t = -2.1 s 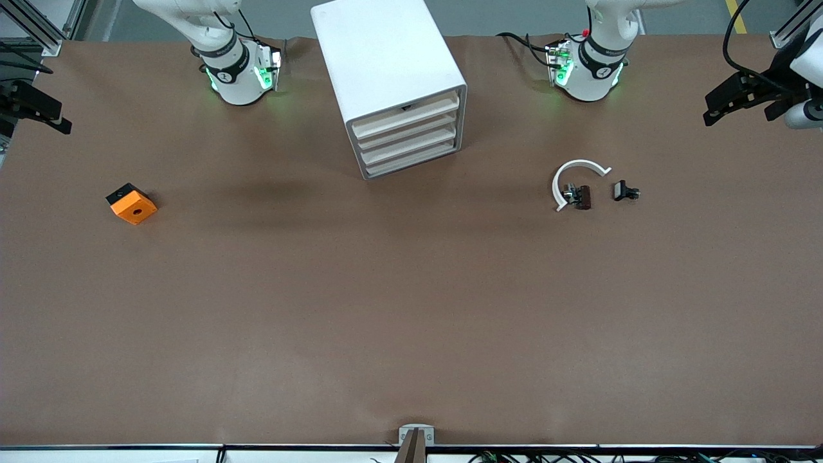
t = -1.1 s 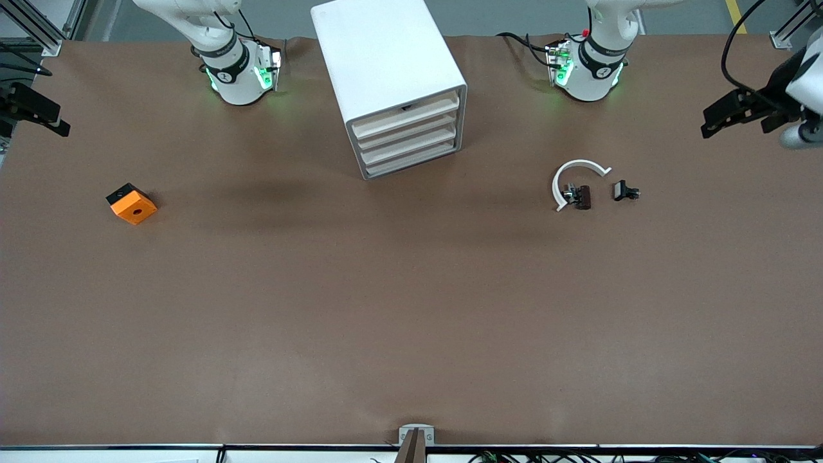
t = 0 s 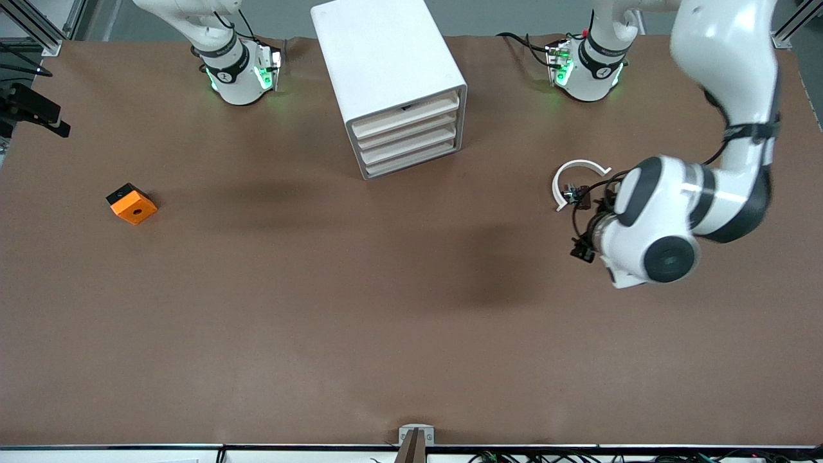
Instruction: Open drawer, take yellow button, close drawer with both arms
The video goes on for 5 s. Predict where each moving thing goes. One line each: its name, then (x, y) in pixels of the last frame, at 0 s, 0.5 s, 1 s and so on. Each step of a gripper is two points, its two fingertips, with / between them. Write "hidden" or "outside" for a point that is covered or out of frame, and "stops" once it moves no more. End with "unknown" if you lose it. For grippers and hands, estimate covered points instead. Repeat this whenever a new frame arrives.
white drawer: (406, 112) (406, 112) (406, 112) (406, 112) (406, 112) (406, 112) (411, 122) (416, 132) (418, 139) stops
yellow button with dark base: hidden hidden hidden hidden hidden hidden (428, 123) (430, 130) (432, 141) stops
robot's left gripper: (578, 239)/(598, 203) (519, 228)/(524, 194) (457, 196)/(452, 163) (445, 163)/(438, 134) (426, 135)/(422, 114) (416, 117)/(415, 112) (424, 131)/(423, 127) (442, 167)/(441, 163) (455, 195)/(451, 171) (499, 230)/(496, 196) (541, 268)/(548, 230)
robot's right gripper: (14, 133)/(67, 133) (13, 134)/(67, 133) (13, 135)/(67, 134) (13, 135)/(67, 134) (13, 135)/(67, 134) (13, 135)/(67, 134) (14, 136)/(68, 135) (38, 163)/(87, 163) (37, 186)/(83, 191) (122, 180)/(161, 196) (259, 141)/(296, 164)

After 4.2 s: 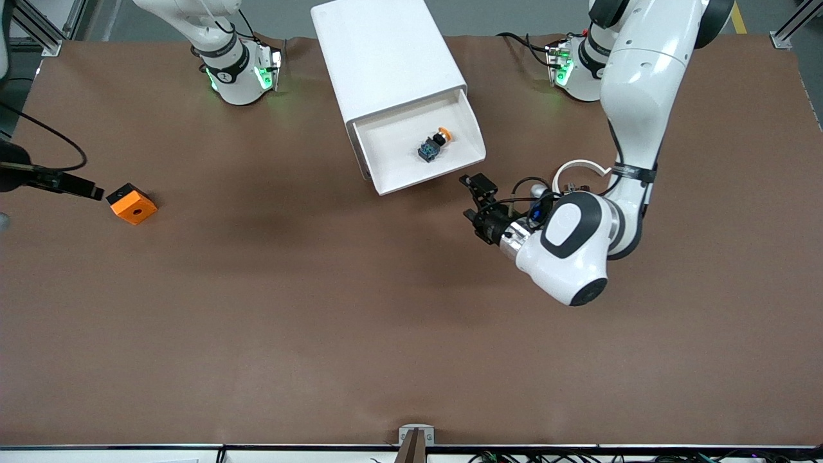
yellow button with dark base: (433, 145) (433, 145) (433, 145) (433, 145) (433, 145) (433, 145) (433, 145) (438, 145) (438, 146) (434, 148) (395, 160)
robot's left gripper: (466, 209)/(462, 178) (524, 246)/(524, 210) (550, 271)/(568, 235) (573, 265)/(609, 242) (567, 258)/(608, 245) (543, 232)/(583, 225) (515, 220)/(553, 210) (515, 210)/(553, 199) (516, 214)/(554, 202) (512, 221)/(550, 208) (481, 221)/(516, 205)
robot's right gripper: (56, 186)/(99, 195) (177, 164)/(216, 184) (309, 127)/(345, 151) (387, 119)/(421, 140) (395, 133)/(428, 154) (407, 141)/(439, 160) (409, 140)/(441, 160) (412, 142)/(440, 160) (415, 146)/(436, 160) (420, 154)/(434, 162) (378, 168)/(395, 177)

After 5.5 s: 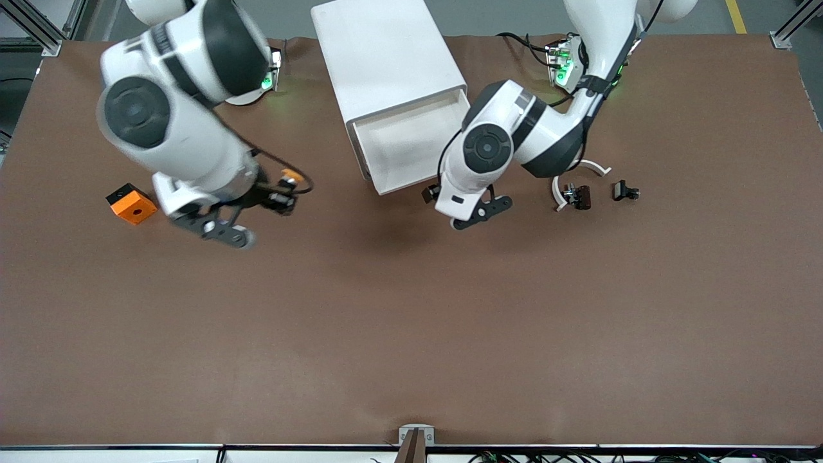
white drawer: (419, 141) (413, 126) (408, 115) stops
yellow button with dark base: (287, 189) (210, 222) (154, 247) (139, 261) (146, 274) (151, 274) stops
robot's left gripper: (436, 196)/(470, 180) (415, 165)/(449, 152) (400, 133)/(433, 120) (412, 142)/(446, 126) (492, 202)/(526, 179) (580, 236)/(618, 214) (642, 208)/(692, 200) (695, 139)/(752, 140) (688, 116)/(744, 118) (701, 123)/(756, 123) (700, 122)/(756, 122)
robot's right gripper: (269, 203)/(288, 210) (177, 243)/(196, 245) (140, 262)/(157, 263) (123, 276)/(139, 277) (135, 286)/(150, 286) (137, 286)/(152, 286) (142, 285)/(158, 285) (121, 282)/(156, 281) (97, 249)/(137, 250) (85, 201)/(130, 203) (65, 192)/(114, 193)

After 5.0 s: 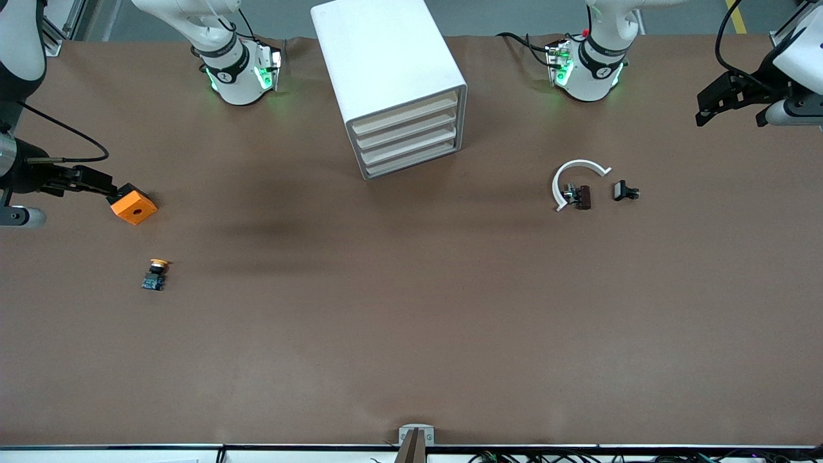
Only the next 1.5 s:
robot's left gripper: (700, 122)/(756, 122) (699, 130)/(755, 130) (702, 141)/(759, 142) (701, 143)/(758, 143)
robot's right gripper: (65, 191)/(113, 192) (58, 189)/(107, 190) (36, 172)/(89, 173) (23, 151)/(77, 157)

